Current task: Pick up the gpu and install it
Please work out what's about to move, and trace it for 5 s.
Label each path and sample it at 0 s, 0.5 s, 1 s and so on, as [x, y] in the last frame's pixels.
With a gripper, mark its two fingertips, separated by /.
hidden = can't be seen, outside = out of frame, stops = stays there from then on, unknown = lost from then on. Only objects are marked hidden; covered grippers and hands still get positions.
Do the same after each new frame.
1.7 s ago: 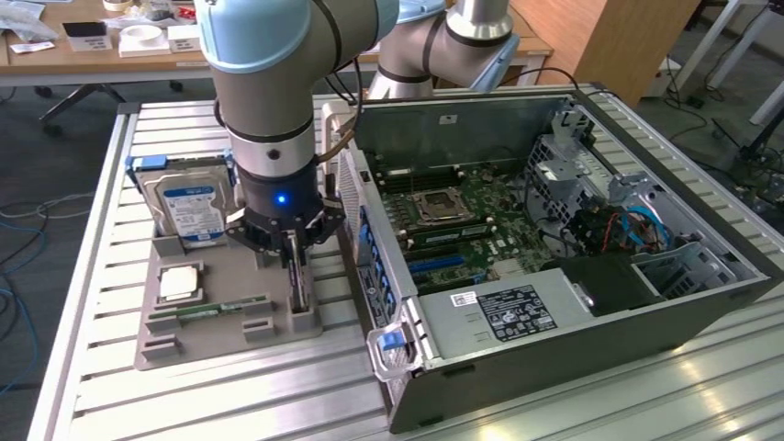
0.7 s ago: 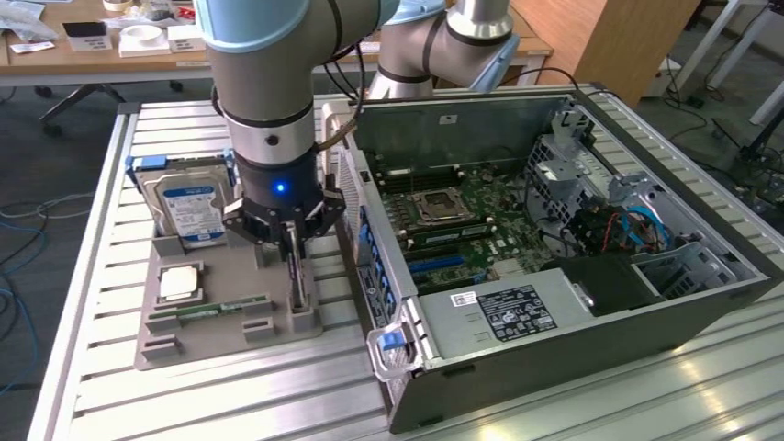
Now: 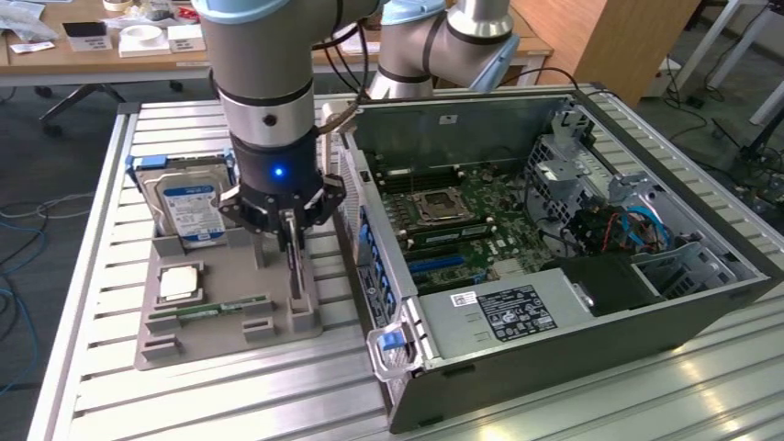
graphics card with black fan: [294, 252] [293, 245] [292, 236] [290, 227] [289, 211] [287, 196] [285, 181] [284, 168] [283, 157] [282, 151] [282, 145]
gripper: [299, 245]/[285, 247] [299, 236]/[284, 238] [298, 229]/[283, 231] [297, 220]/[282, 222] [296, 206]/[280, 208] [294, 192]/[278, 194] [293, 179]/[276, 181] [292, 167]/[275, 168] [291, 156]/[273, 158] [291, 150]/[272, 151] [290, 147]/[272, 148]

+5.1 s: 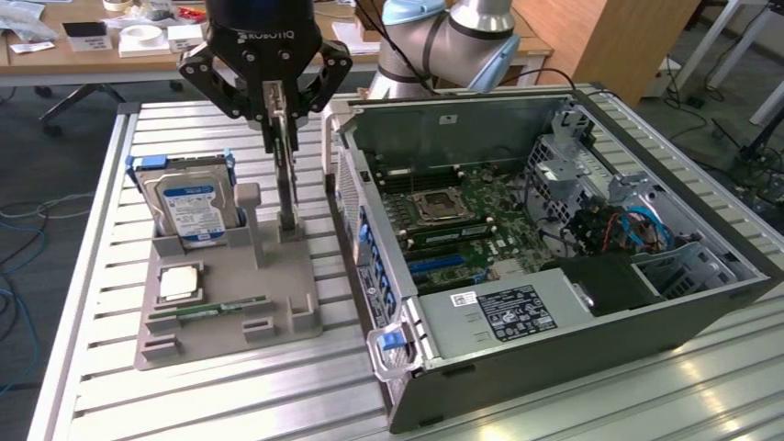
graphics card with black fan: [282, 143] [287, 143] [292, 143] [297, 142] [302, 142] [311, 142] [324, 141] [336, 140] [346, 140] [357, 140] [367, 140]
gripper: [290, 146]/[272, 148] [290, 146]/[272, 148] [291, 146]/[272, 148] [297, 146]/[278, 147] [306, 144]/[288, 146] [318, 143]/[301, 144] [330, 142]/[313, 143] [341, 140]/[324, 142] [351, 139]/[334, 141] [361, 138]/[344, 140] [370, 137]/[354, 139]

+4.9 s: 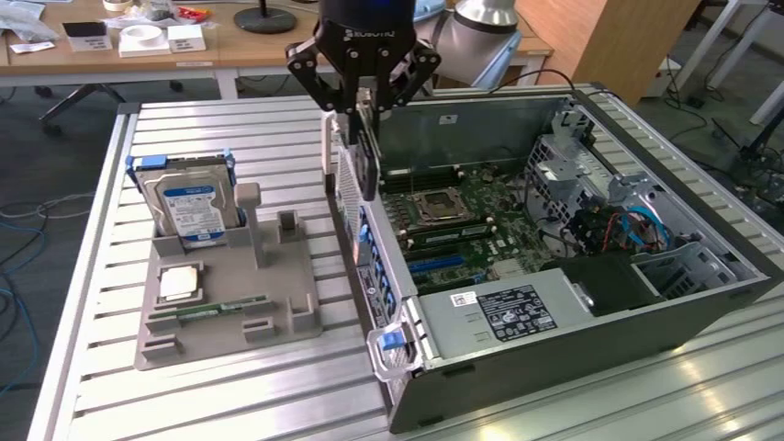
graphics card with black fan: [365, 140] [374, 139] [383, 139] [391, 138] [399, 137] [405, 137] [412, 137] [418, 136] [423, 136] [429, 136] [434, 135]
gripper: [369, 138]/[352, 139] [378, 137]/[361, 138] [385, 136]/[369, 137] [392, 135]/[376, 137] [399, 135]/[383, 136] [406, 134]/[390, 135] [414, 133]/[398, 134] [419, 133]/[403, 134] [424, 132]/[409, 133] [430, 132]/[414, 133] [435, 131]/[420, 132]

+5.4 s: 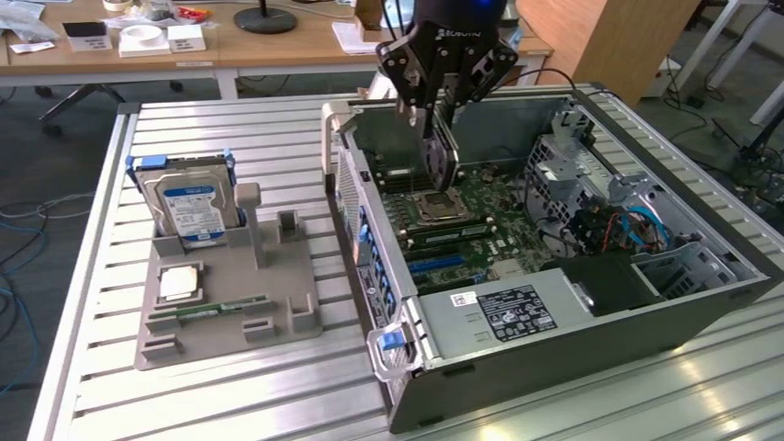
graphics card with black fan: [439, 135] [444, 135] [451, 134] [456, 134] [461, 134] [461, 134] [462, 134] [464, 134] [469, 133] [475, 132] [482, 132]
gripper: [439, 131]/[424, 132] [444, 130]/[429, 131] [452, 129]/[437, 131] [459, 129]/[444, 130] [461, 129]/[447, 130] [461, 129]/[447, 130] [462, 129]/[447, 130] [465, 128]/[450, 129] [470, 128]/[456, 129] [477, 127]/[462, 128] [483, 126]/[469, 128]

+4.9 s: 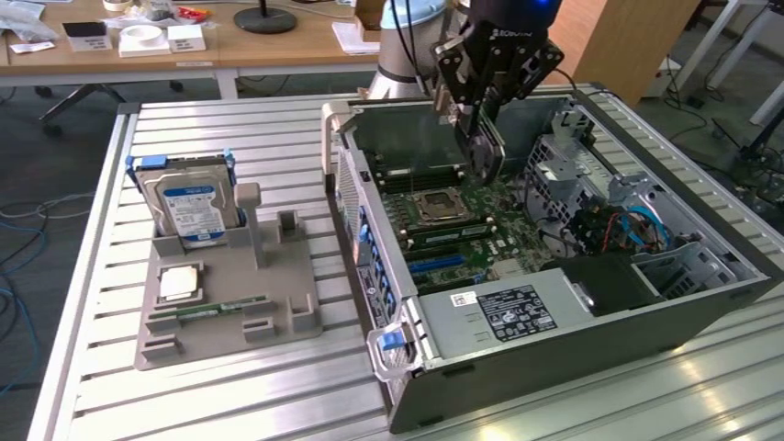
graphics card with black fan: [480, 132] [487, 131] [494, 131] [497, 131] [500, 130] [503, 130] [506, 130] [508, 130] [511, 130] stops
gripper: [482, 127]/[468, 128] [490, 126]/[475, 127] [496, 125]/[481, 126] [499, 125]/[485, 126] [502, 125]/[488, 126] [505, 124]/[491, 126] [508, 124]/[494, 125] [511, 124]/[498, 125] [513, 124]/[499, 125] stops

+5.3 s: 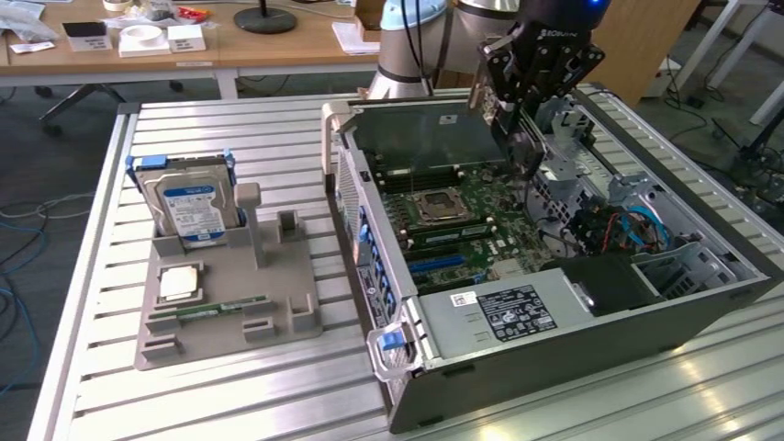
graphics card with black fan: [518, 129] [525, 128] [532, 128] [539, 128] [546, 127] [548, 127] [550, 127] stops
gripper: [521, 123]/[508, 124] [528, 122]/[514, 123] [534, 122]/[521, 123] [540, 121]/[526, 122] [551, 120]/[539, 121] [554, 120]/[541, 121] [558, 119]/[545, 120] stops

